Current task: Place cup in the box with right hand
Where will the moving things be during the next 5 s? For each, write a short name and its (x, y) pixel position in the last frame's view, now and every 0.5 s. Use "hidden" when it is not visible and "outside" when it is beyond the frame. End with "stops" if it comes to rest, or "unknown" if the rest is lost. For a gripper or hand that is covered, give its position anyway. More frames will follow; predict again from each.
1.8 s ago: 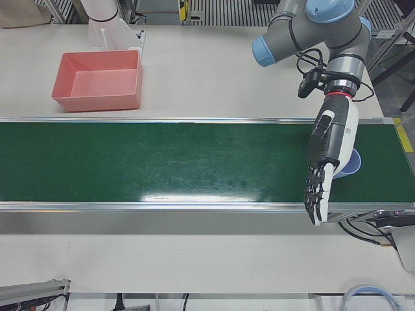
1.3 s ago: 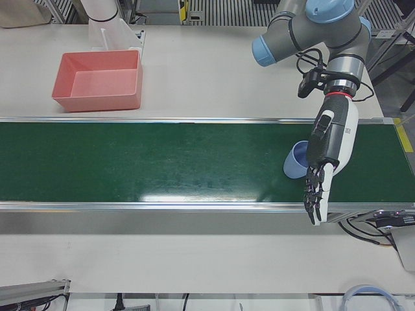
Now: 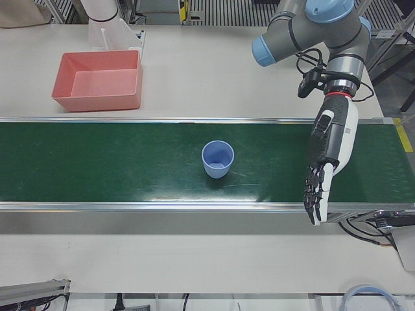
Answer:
blue plastic cup: (218, 159) (185, 159) (151, 159) (117, 159) (84, 159) (52, 158) (21, 158) hidden hidden hidden hidden

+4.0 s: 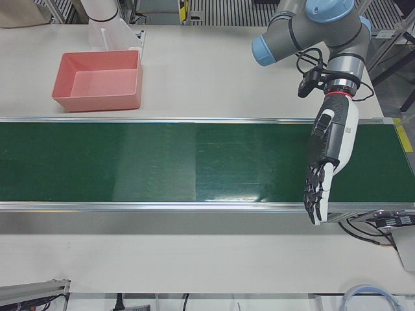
blue plastic cup: hidden hidden hidden hidden hidden hidden hidden hidden hidden (43, 45) (52, 55)

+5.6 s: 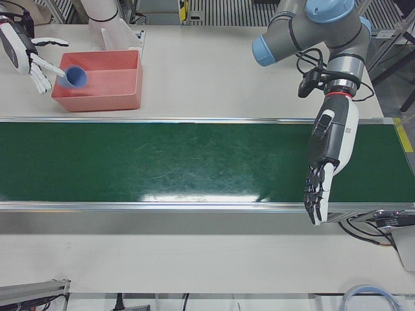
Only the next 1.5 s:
blue plastic cup: (72, 77) (86, 85) (100, 92) (104, 95)

